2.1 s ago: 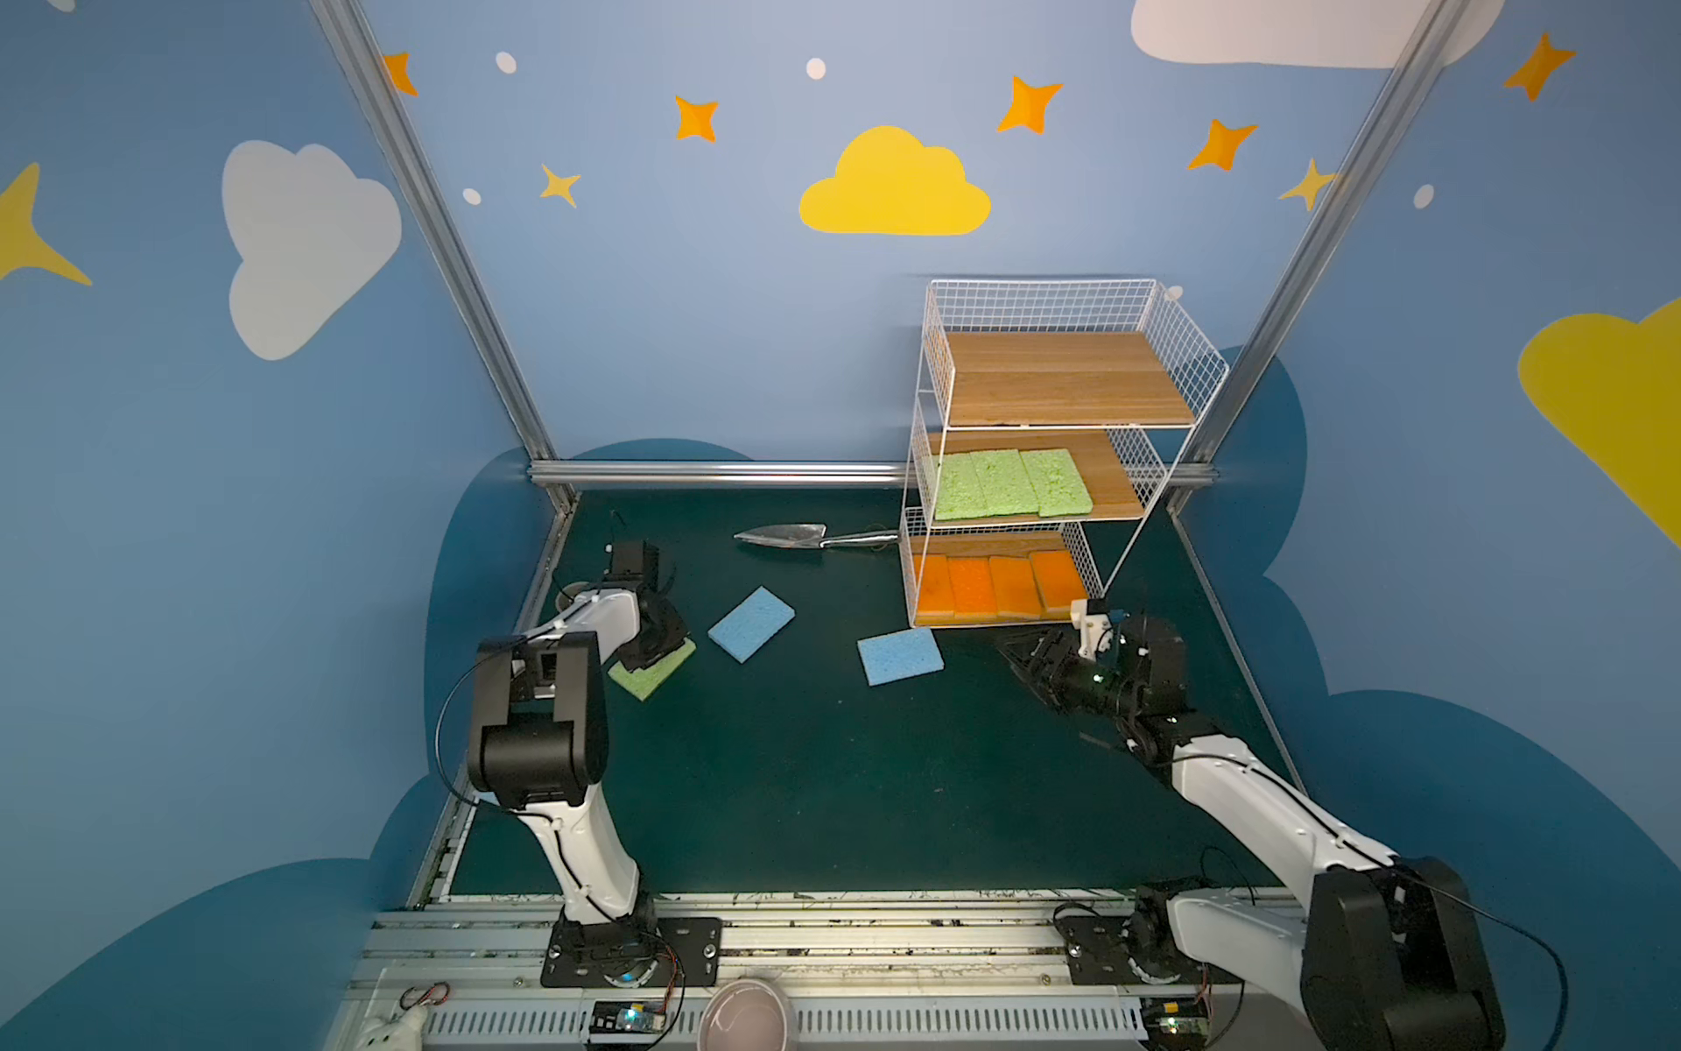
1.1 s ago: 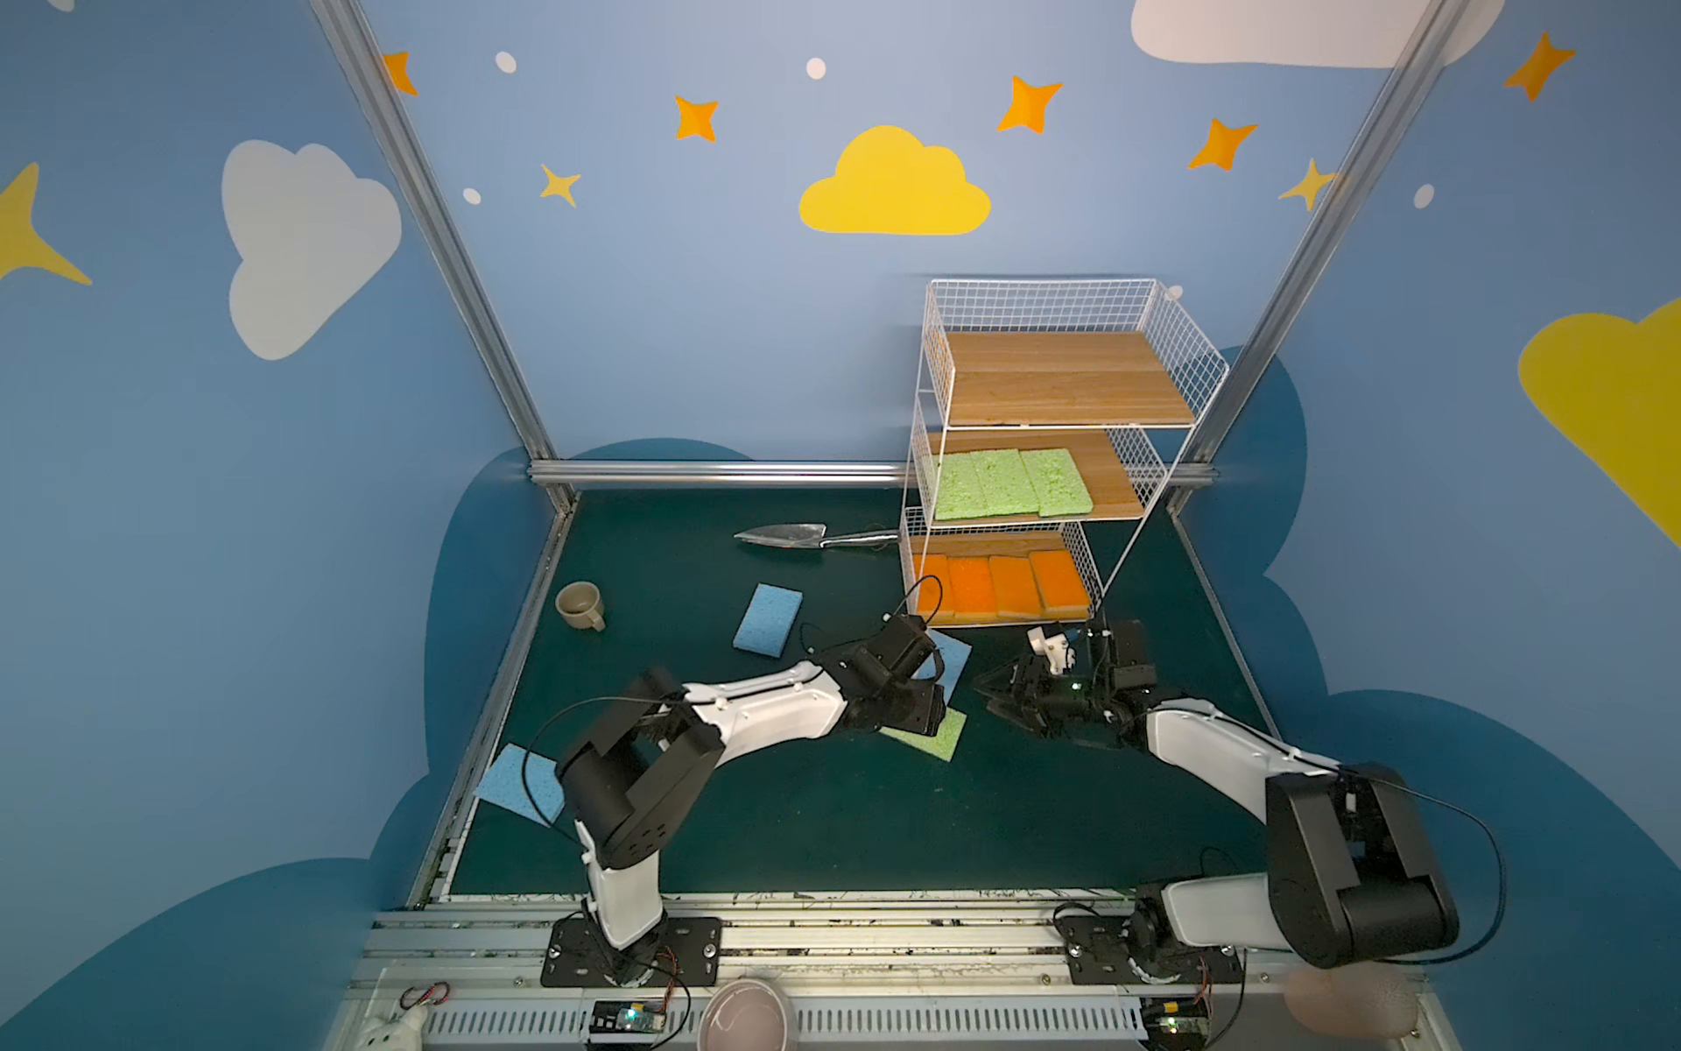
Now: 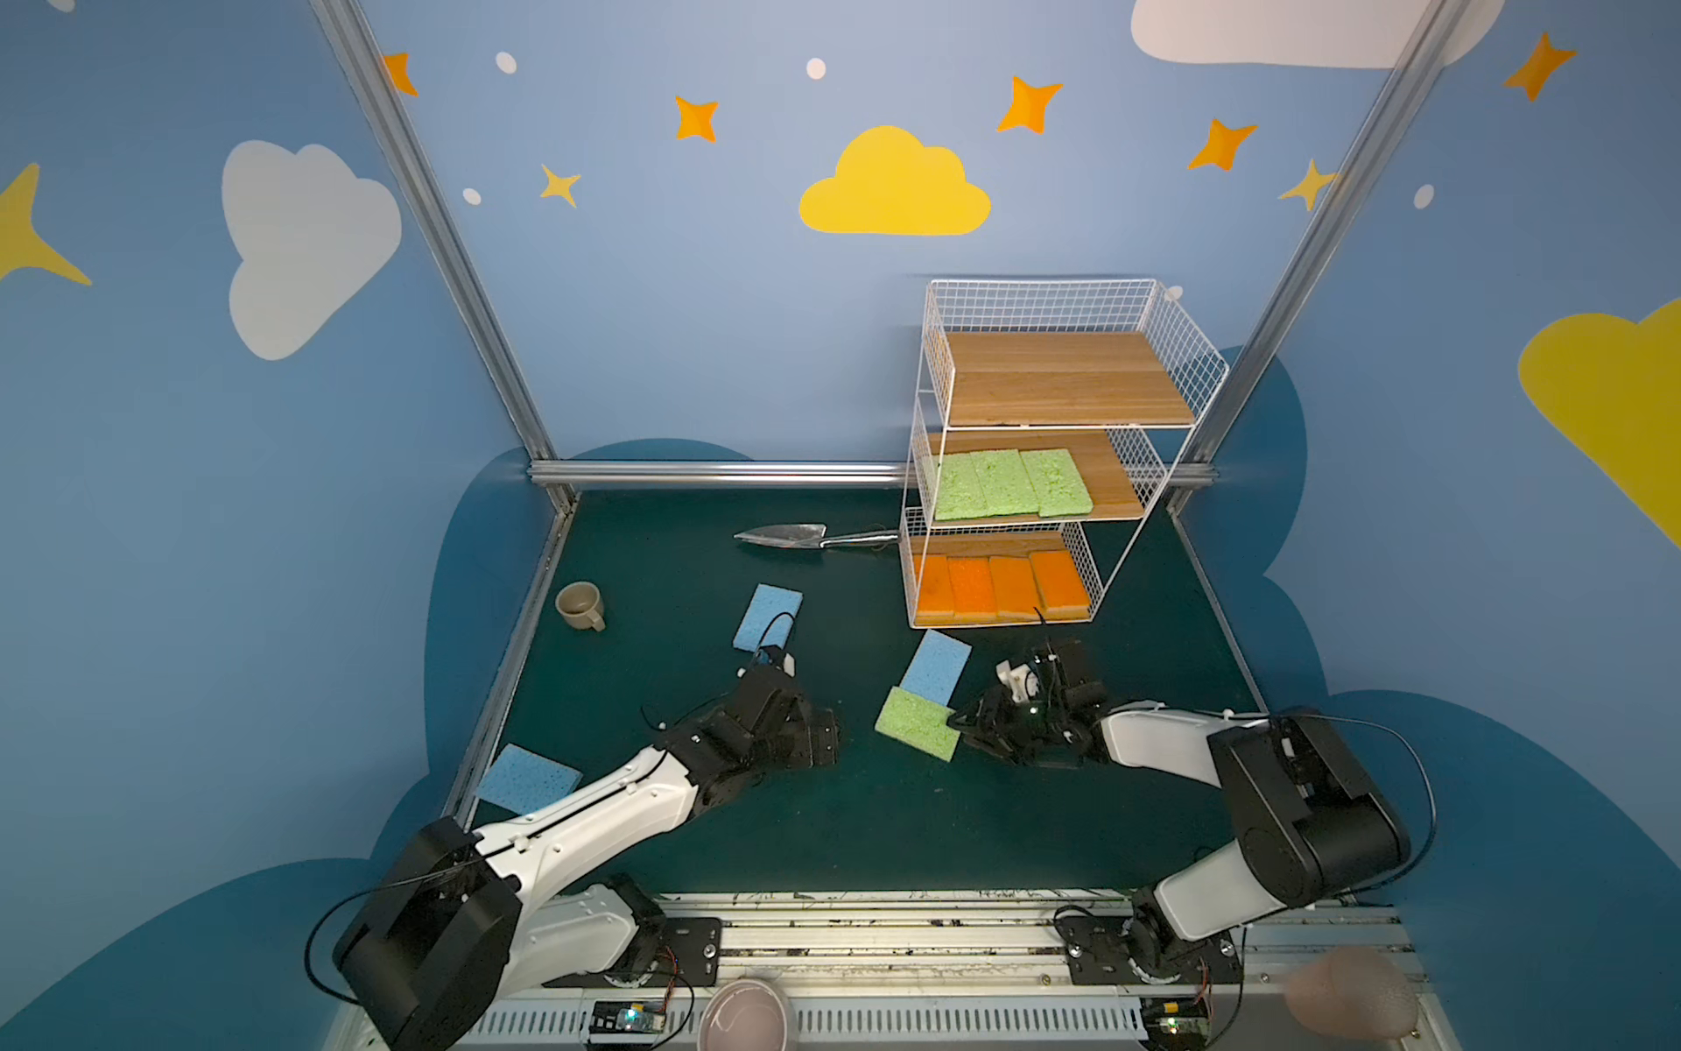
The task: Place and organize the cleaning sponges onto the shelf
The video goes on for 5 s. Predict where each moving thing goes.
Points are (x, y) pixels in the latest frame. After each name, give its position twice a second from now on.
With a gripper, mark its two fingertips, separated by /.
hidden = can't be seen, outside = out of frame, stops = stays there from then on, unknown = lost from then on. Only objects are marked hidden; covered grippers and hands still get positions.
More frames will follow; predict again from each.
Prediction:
green sponge: (919, 723) (918, 704) (979, 651) (1089, 580) (1137, 510) (1144, 465) (1136, 457) (1128, 453) (1121, 456) stops
left gripper: (838, 717)/(835, 765) (828, 717)/(825, 765) (826, 716)/(823, 763) (831, 714)/(828, 758) (836, 712)/(834, 756) (845, 705)/(842, 746) stops
right gripper: (948, 720)/(964, 741) (953, 713)/(960, 723) (1011, 674)/(1016, 685) (1108, 620)/(1114, 632) (1149, 554)/(1153, 565) (1154, 505)/(1157, 516) (1145, 491)/(1149, 502) (1136, 483)/(1141, 493) (1131, 488)/(1137, 498) stops

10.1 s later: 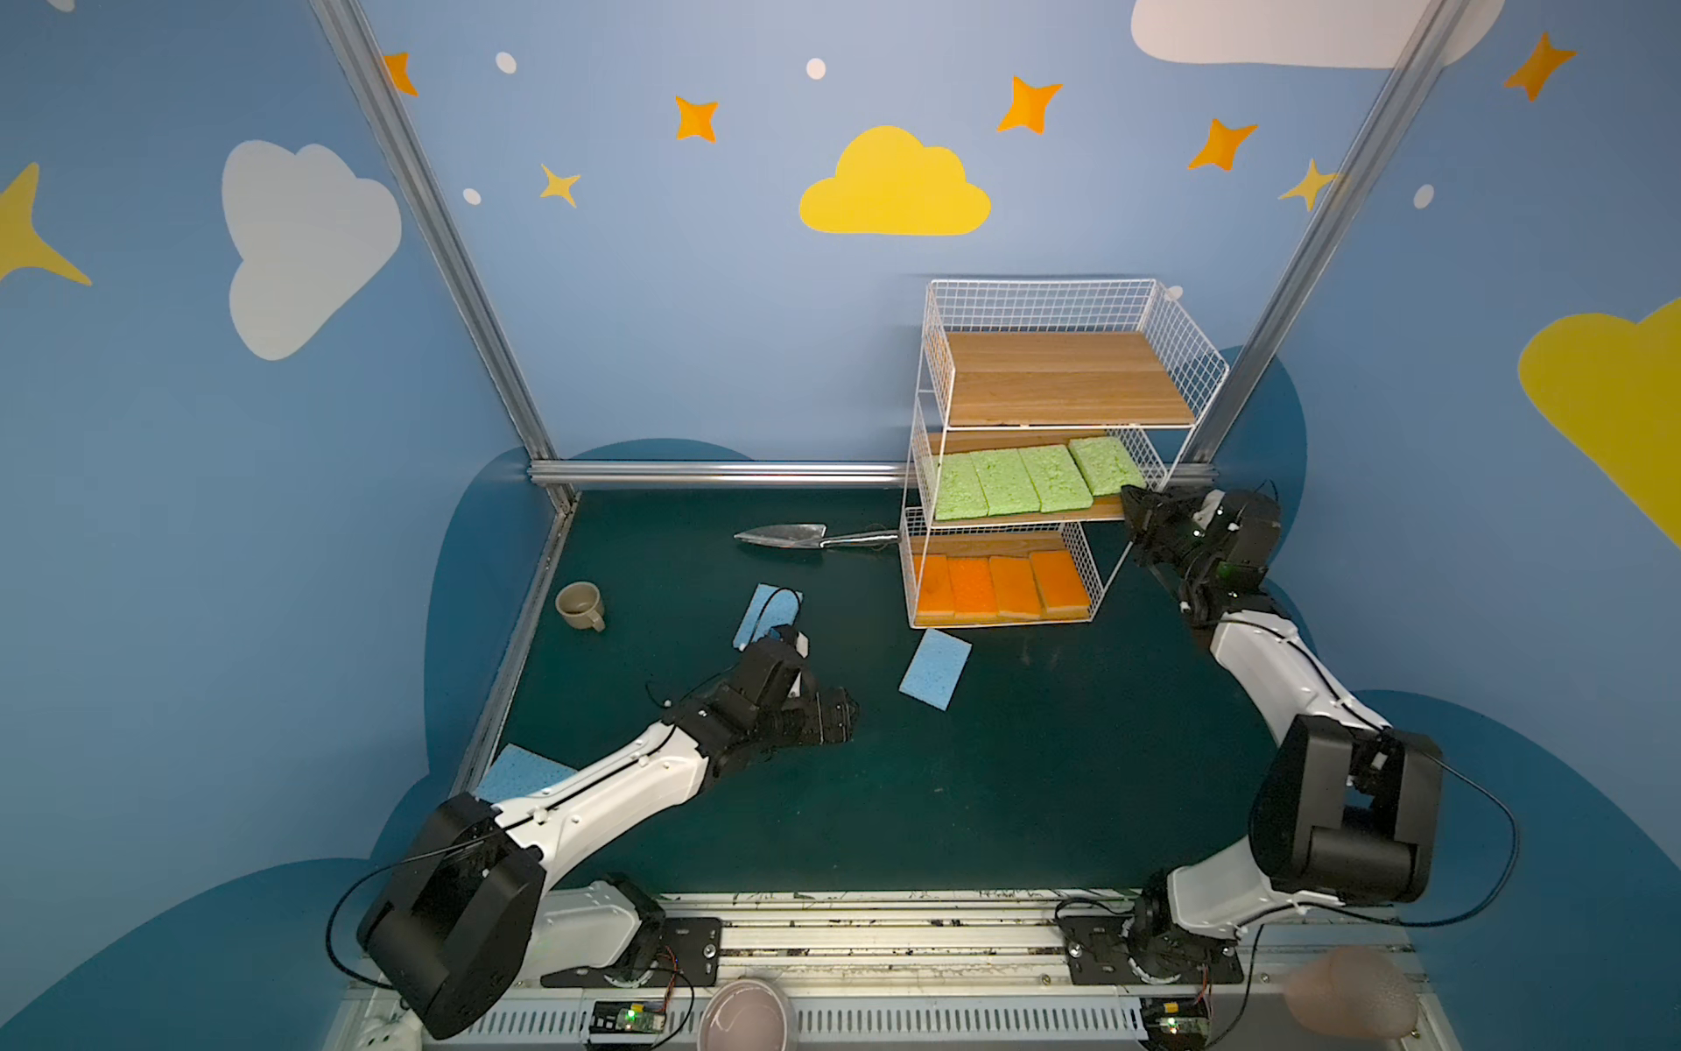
blue sponge: (935, 667) (935, 667) (935, 667) (940, 667) (956, 665) stops
left gripper: (856, 699)/(851, 738) (869, 690)/(864, 727) (886, 682)/(880, 715) (922, 684)/(914, 711) (973, 710)/(965, 738) (962, 698)/(953, 726) (978, 692)/(968, 721) (1006, 701)/(998, 731) (925, 698)/(922, 737) (864, 712)/(861, 756) (843, 712)/(840, 754)
right gripper: (1124, 483)/(1124, 504) (1130, 492)/(1128, 521) (1132, 518)/(1130, 552) (1115, 601)/(1120, 633) (1100, 633)/(1110, 663) (1091, 647)/(1101, 676) (1082, 659)/(1092, 688) (1067, 674)/(1077, 702) (1015, 698)/(1023, 724) (998, 687)/(1007, 708) (988, 683)/(993, 694)

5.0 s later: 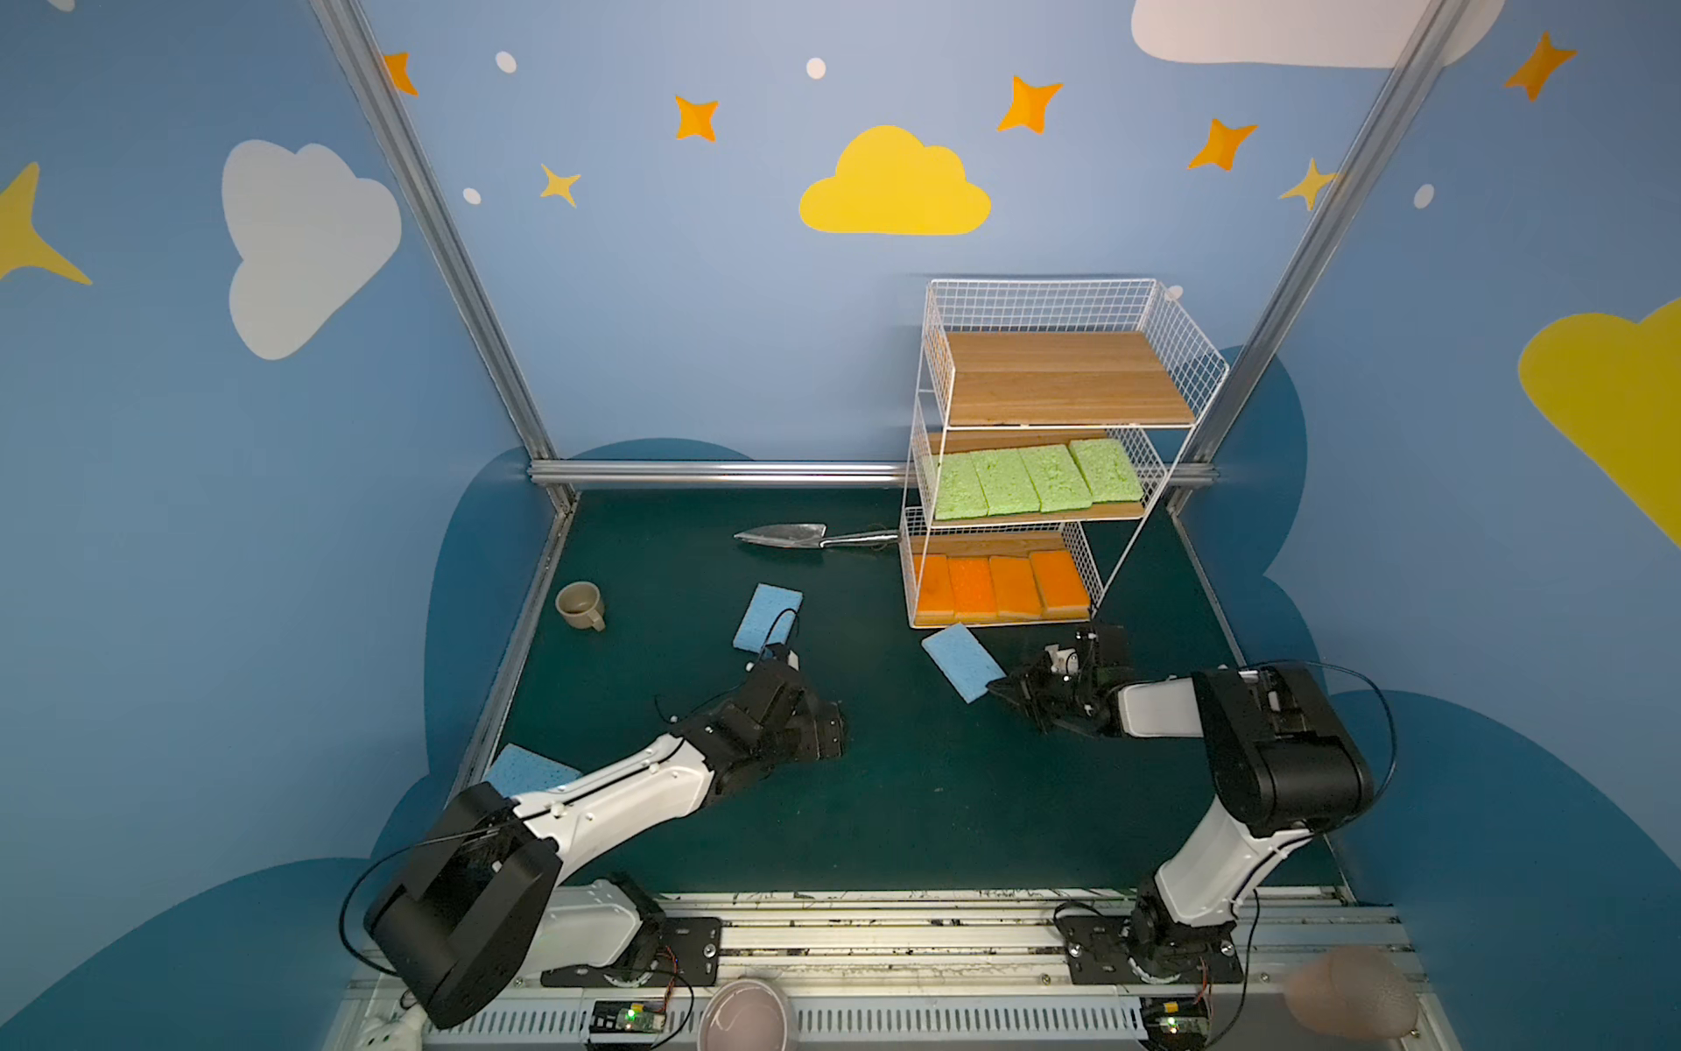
blue sponge: (964, 662) (972, 638) (1018, 568) (1046, 454) (1024, 374) (989, 355) (981, 354) (979, 356) (977, 357) (977, 357) (982, 381)
left gripper: (843, 712)/(840, 754) (840, 709)/(838, 751) (840, 705)/(836, 747) (836, 700)/(831, 744) (825, 695)/(819, 740) (814, 696)/(808, 740) (812, 691)/(808, 735) stops
right gripper: (988, 683)/(993, 694) (998, 657)/(1003, 667) (1043, 600)/(1049, 610) (1066, 499)/(1072, 510) (1041, 418)/(1046, 431) (1001, 399)/(1006, 410) (998, 395)/(1001, 409) (1004, 393)/(1005, 411) (1003, 382)/(1007, 405) (978, 337)/(997, 370) (972, 357)/(993, 386)

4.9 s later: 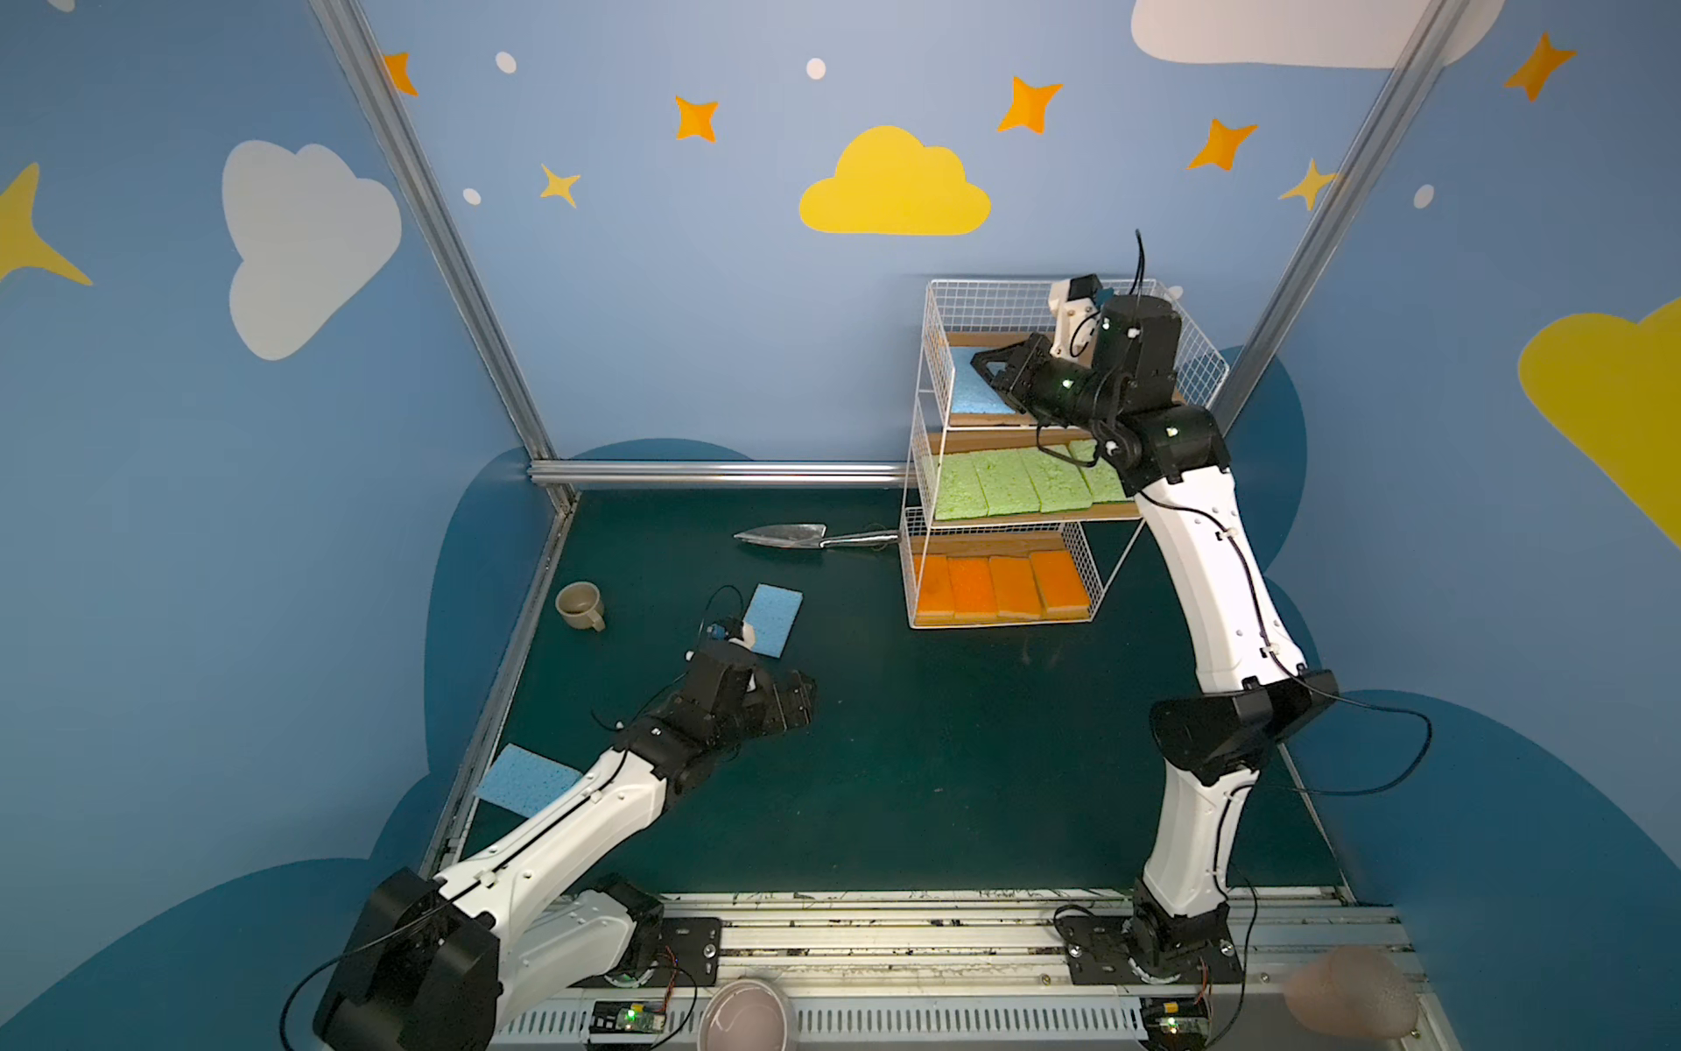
blue sponge: (767, 620) (767, 620) (767, 620) (767, 622) (818, 649) (891, 689) (940, 719) (951, 725) (983, 747) (989, 745) (995, 739)
left gripper: (812, 681)/(806, 723) (802, 666)/(798, 705) (787, 620)/(783, 651) (789, 602)/(782, 625) (839, 634)/(831, 659) (898, 664)/(890, 693) (930, 681)/(920, 710) (932, 725)/(925, 754) (976, 760)/(964, 787) (1002, 767)/(990, 795) (1016, 763)/(1006, 797)
right gripper: (972, 357)/(993, 386) (981, 355)/(1003, 386) (1009, 451)/(1036, 489) (1020, 576)/(1044, 612) (1020, 622)/(1039, 655) (1024, 640)/(1043, 670) (1027, 667)/(1051, 695) (1030, 702)/(1040, 728) (1018, 705)/(1026, 729) (1026, 733)/(1038, 759) (1036, 772)/(1049, 800)

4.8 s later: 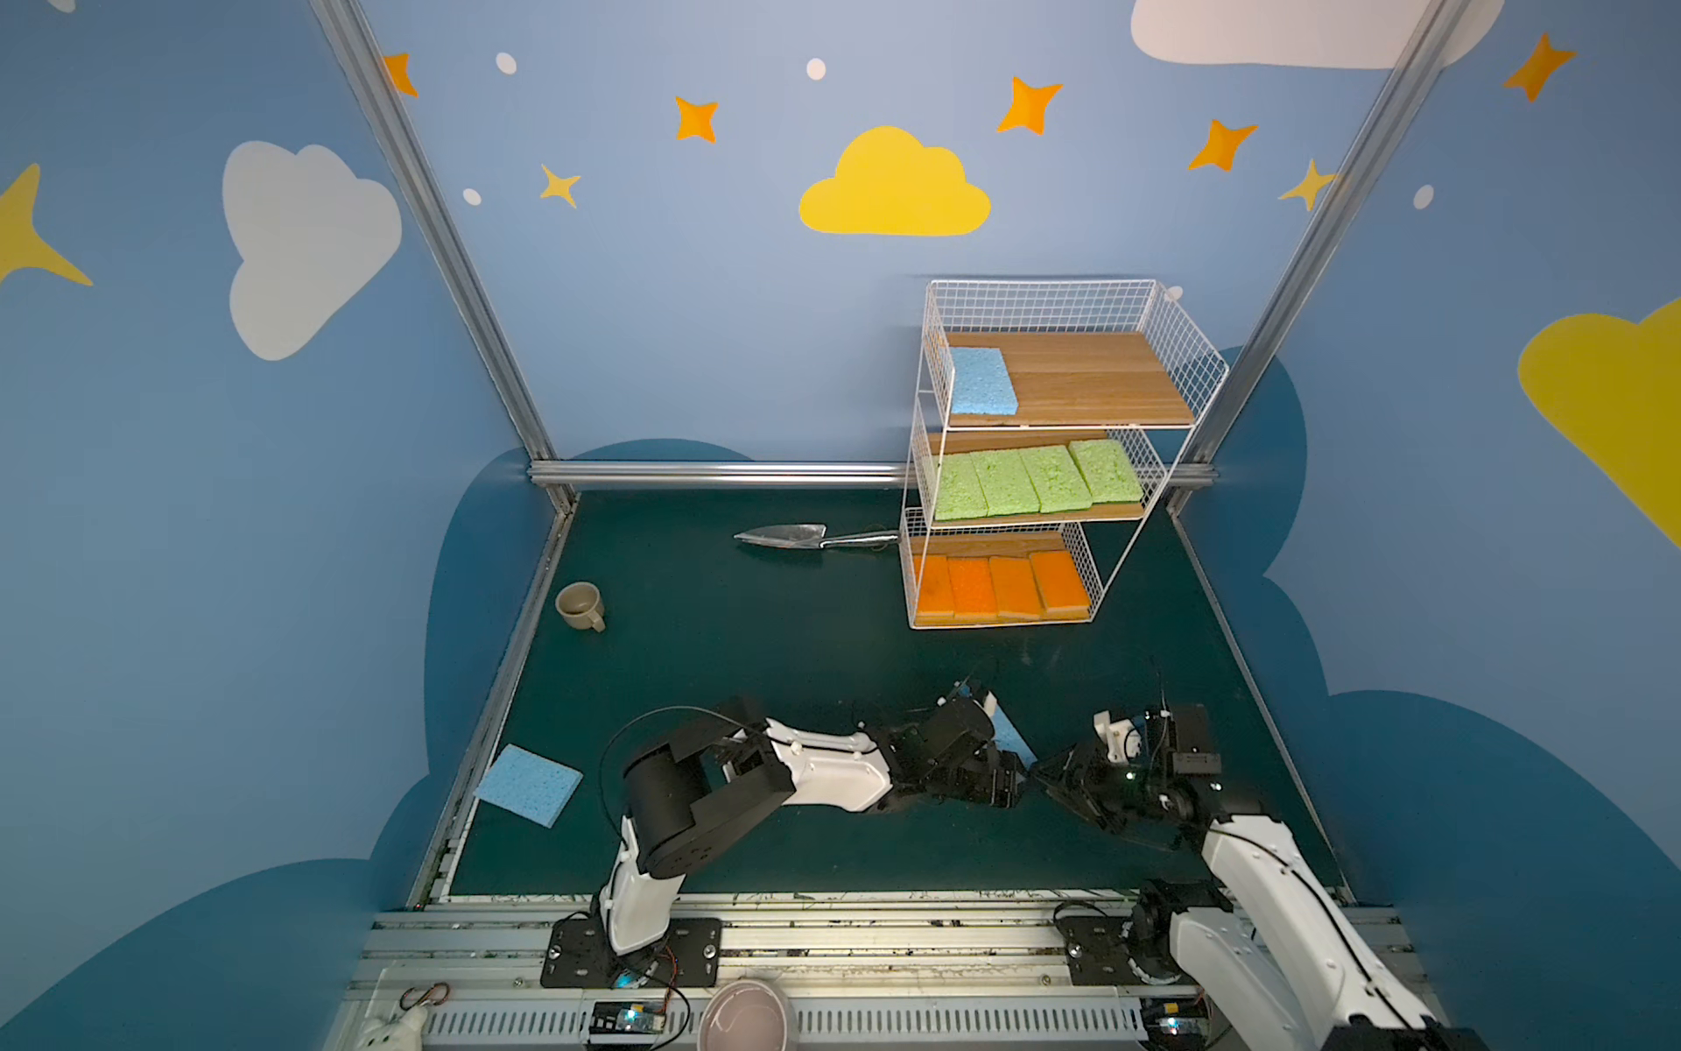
blue sponge: (995, 738) (995, 741) (995, 739) (991, 731) (1003, 686) (1054, 576) (1092, 417) (1080, 356) (1055, 343) stops
left gripper: (1027, 775)/(1017, 804) (1001, 744)/(990, 786) (940, 733)/(933, 777) (915, 731)/(909, 775) (892, 722)/(887, 767) (858, 695)/(857, 741) (834, 695)/(832, 742) stops
right gripper: (1038, 767)/(1051, 794) (1035, 780)/(1045, 809) (1026, 762)/(1034, 788) (1006, 762)/(1014, 774) (1016, 721)/(1024, 732) (1059, 624)/(1067, 634) (1084, 473)/(1092, 484) (1070, 408)/(1076, 419) (1046, 391)/(1051, 402) (1036, 399)/(1041, 409) (1037, 404)/(1042, 414)

